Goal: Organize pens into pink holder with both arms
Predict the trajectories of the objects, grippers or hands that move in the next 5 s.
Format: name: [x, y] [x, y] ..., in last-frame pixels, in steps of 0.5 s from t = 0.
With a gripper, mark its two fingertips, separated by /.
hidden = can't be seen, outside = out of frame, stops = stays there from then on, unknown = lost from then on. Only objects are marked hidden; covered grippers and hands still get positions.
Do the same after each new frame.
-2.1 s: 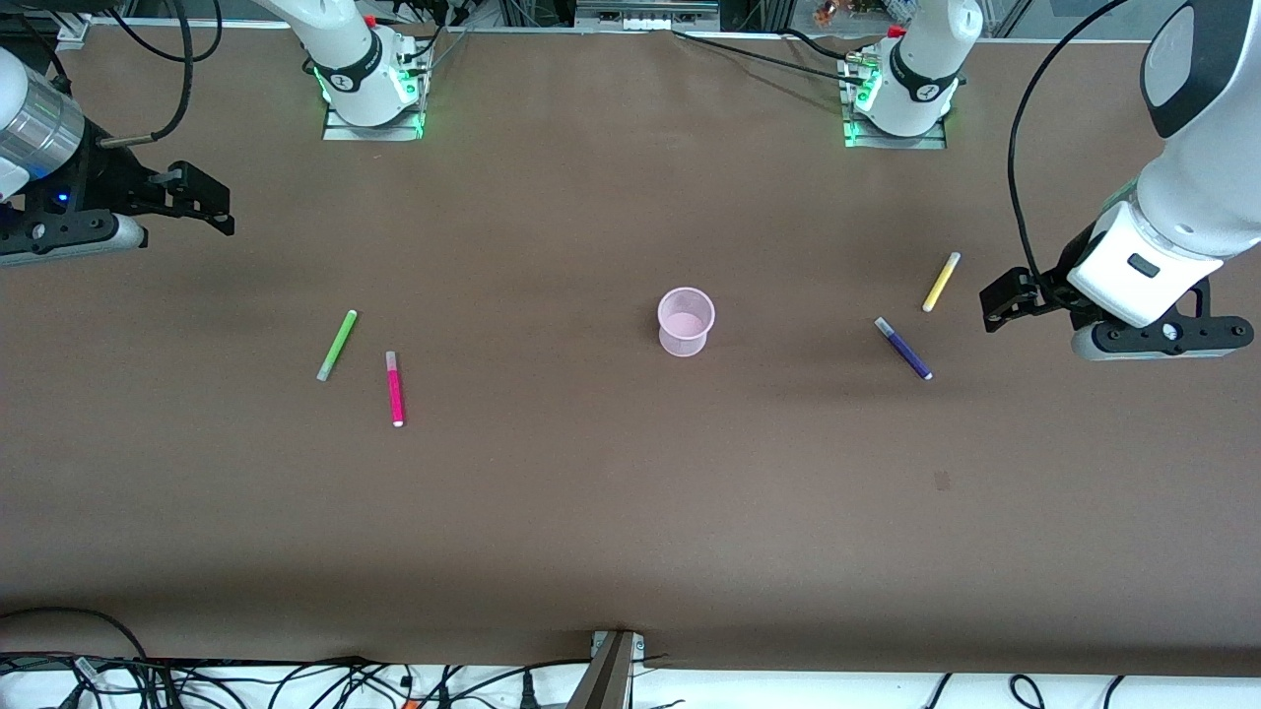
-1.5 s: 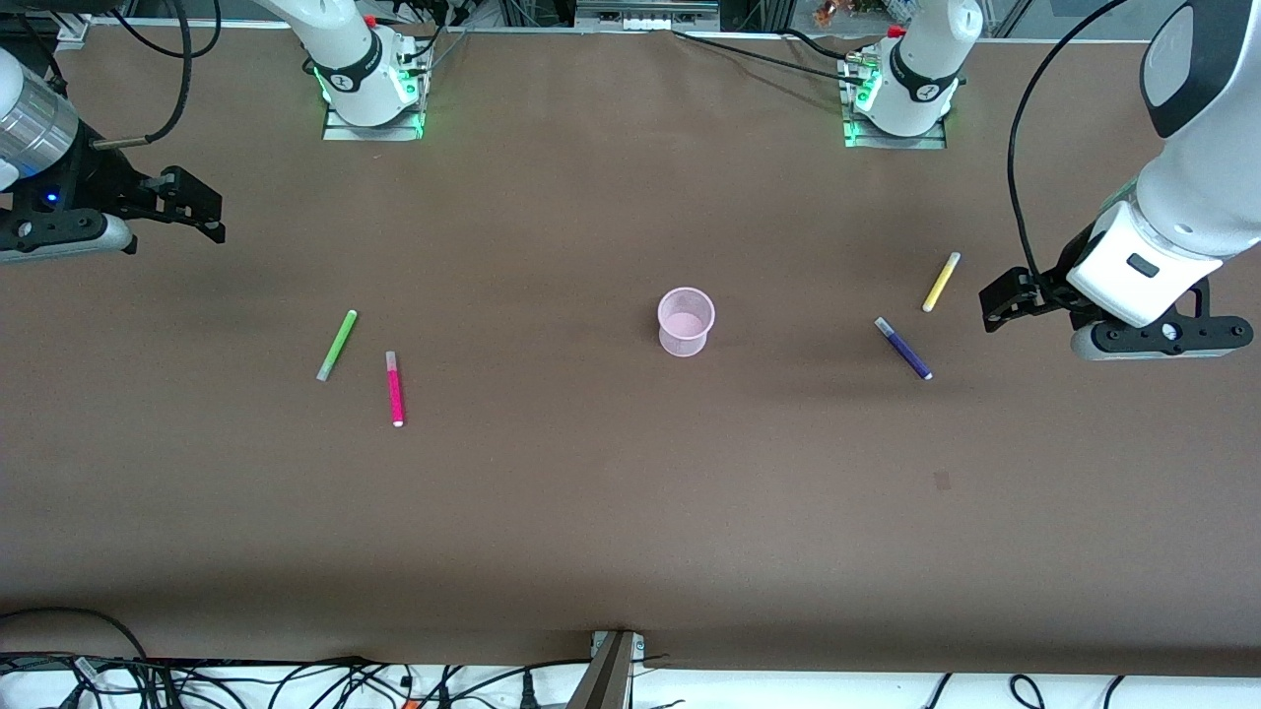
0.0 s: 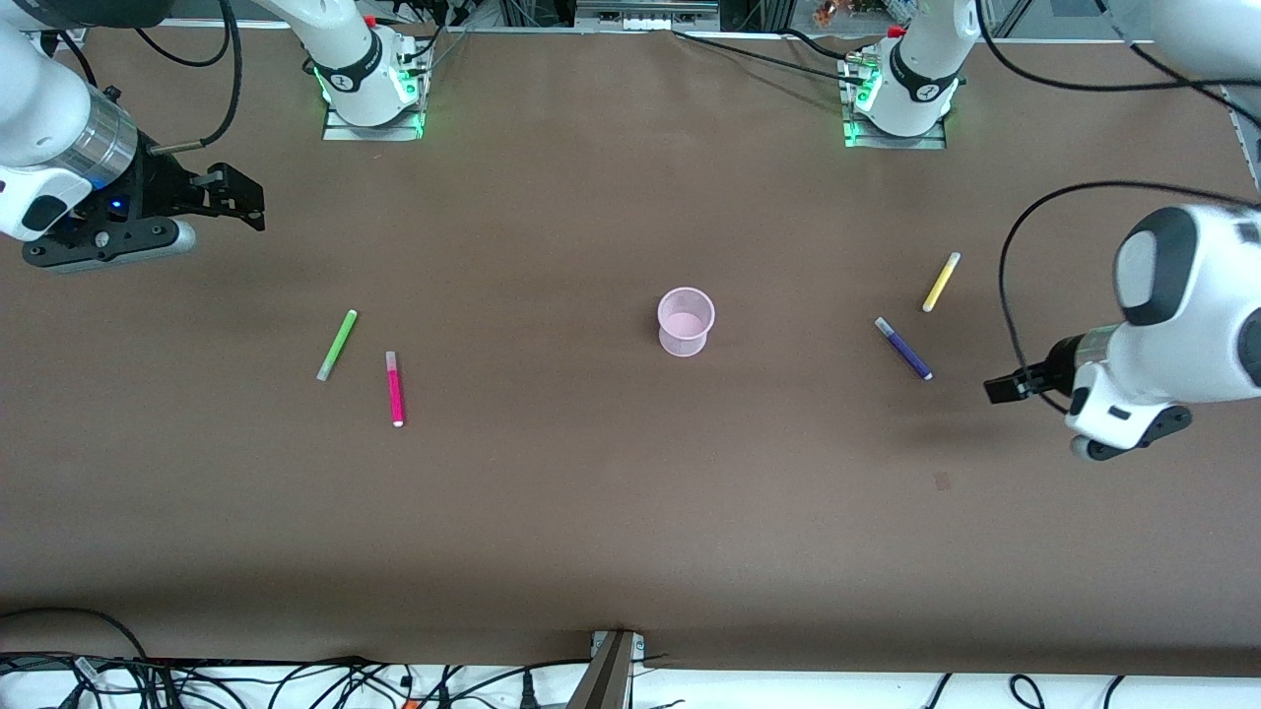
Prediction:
pink pen: [394, 388] [394, 388] [394, 388] [394, 388] [394, 388] [394, 388] [394, 388] [396, 391] [398, 394] [400, 400] [403, 353]
purple pen: [902, 349] [902, 349] [902, 349] [902, 349] [902, 349] [901, 355] [895, 379] [815, 366] [728, 348] [717, 329] [702, 317]
robot's left gripper: [985, 389]/[1041, 366] [931, 404]/[971, 372] [906, 389]/[942, 358] [900, 381]/[932, 354] [894, 376]/[925, 351] [904, 372]/[913, 365] [909, 402]/[916, 396] [803, 391]/[810, 384] [734, 359]/[742, 352] [730, 345]/[738, 337] [717, 330]/[723, 322]
robot's right gripper: [181, 239]/[259, 225] [237, 270]/[309, 254] [306, 349]/[369, 335] [340, 382]/[396, 370] [358, 394]/[406, 385] [366, 377]/[403, 371] [372, 379]/[403, 373] [384, 380]/[398, 377] [394, 386]/[403, 384] [392, 388]/[402, 384] [394, 339]/[405, 333]

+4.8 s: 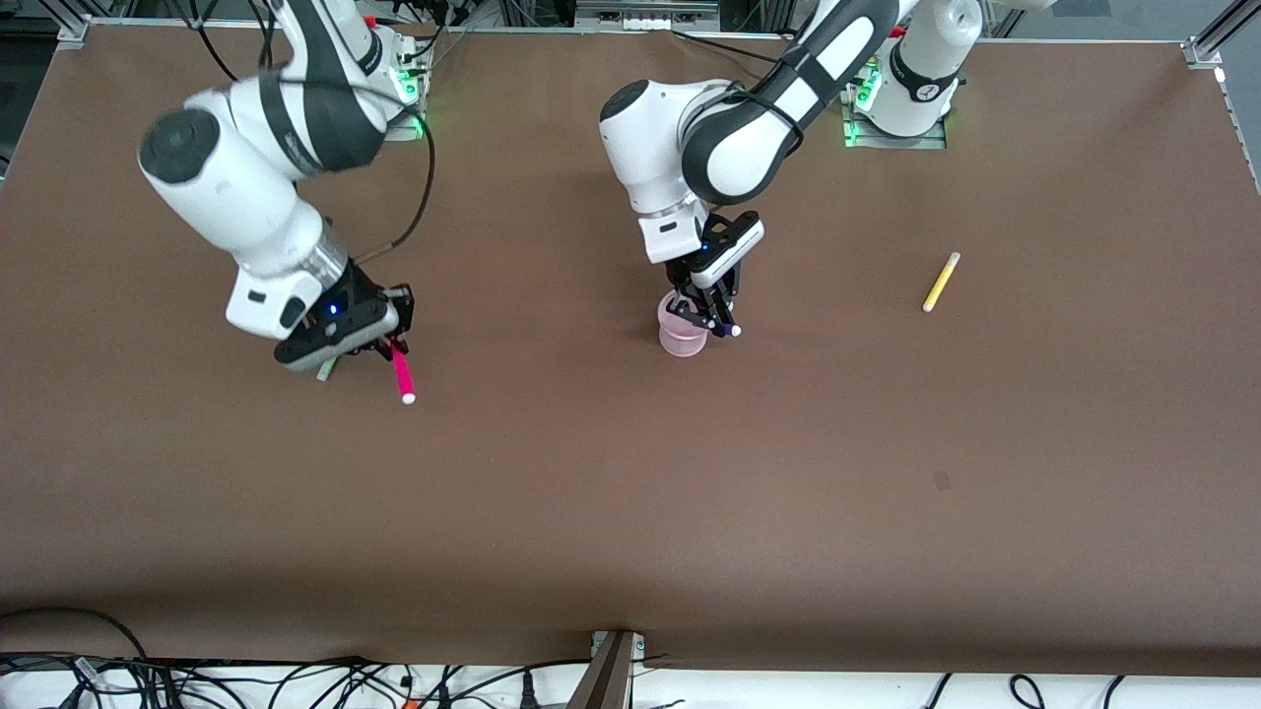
pink pen: [400, 368] [408, 327] [407, 301] [512, 301] [616, 301] [692, 309] [700, 322] [691, 329] stops
robot's left gripper: [718, 334]/[726, 327] [712, 328]/[723, 317] [718, 352]/[753, 313] [796, 392]/[842, 350] [900, 379]/[963, 357] [955, 357]/[1025, 354] [986, 362]/[1054, 356] [1014, 358]/[1082, 352] [1037, 346]/[1107, 344] [1025, 329]/[1099, 334] [1015, 325]/[1089, 334]
robot's right gripper: [391, 357]/[402, 352] [397, 318]/[408, 312] [396, 298]/[406, 290] [449, 301]/[459, 293] [616, 303]/[624, 296] [701, 315]/[709, 308] [700, 329]/[708, 323] [686, 335]/[693, 329] [672, 341]/[702, 316] [661, 345]/[706, 309] [585, 367]/[639, 331]

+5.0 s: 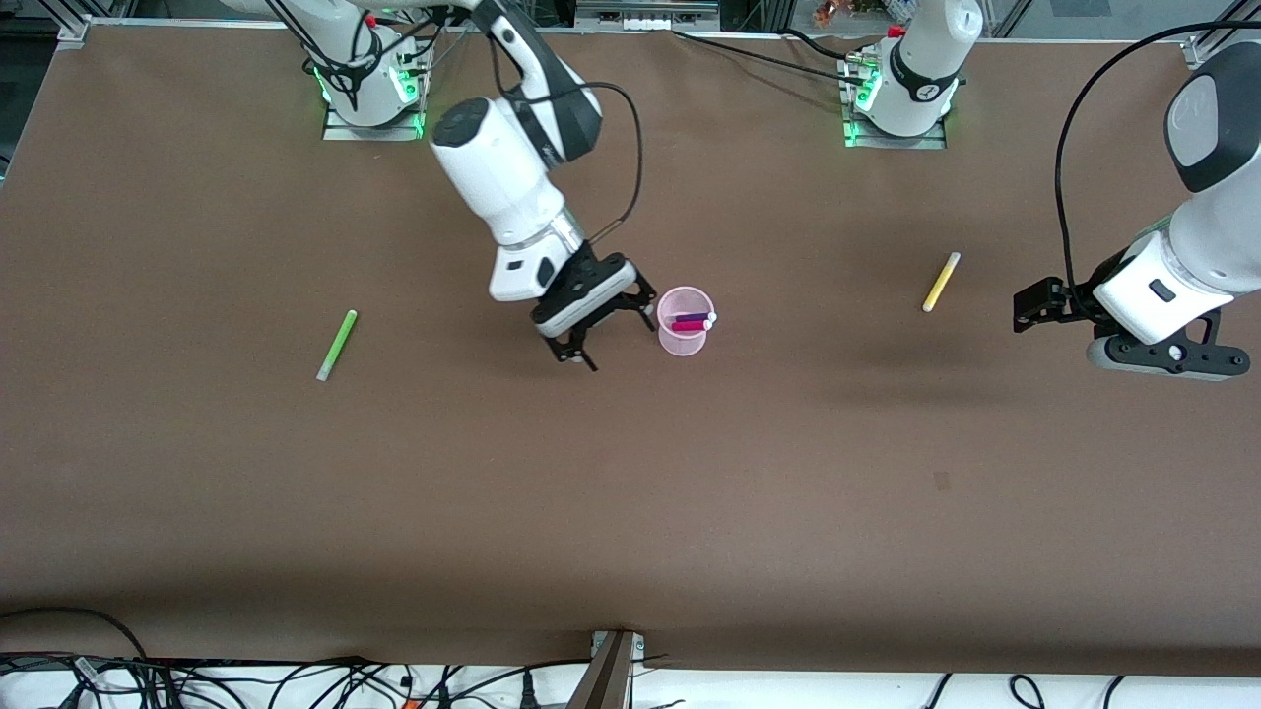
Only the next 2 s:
robot's left gripper: [1016, 325]/[1090, 334] [1002, 325]/[1074, 335] [997, 324]/[1067, 334] stops
robot's right gripper: [592, 367]/[645, 330] [449, 370]/[507, 336] [326, 326]/[385, 299] [229, 284]/[294, 258] [208, 276]/[277, 253]

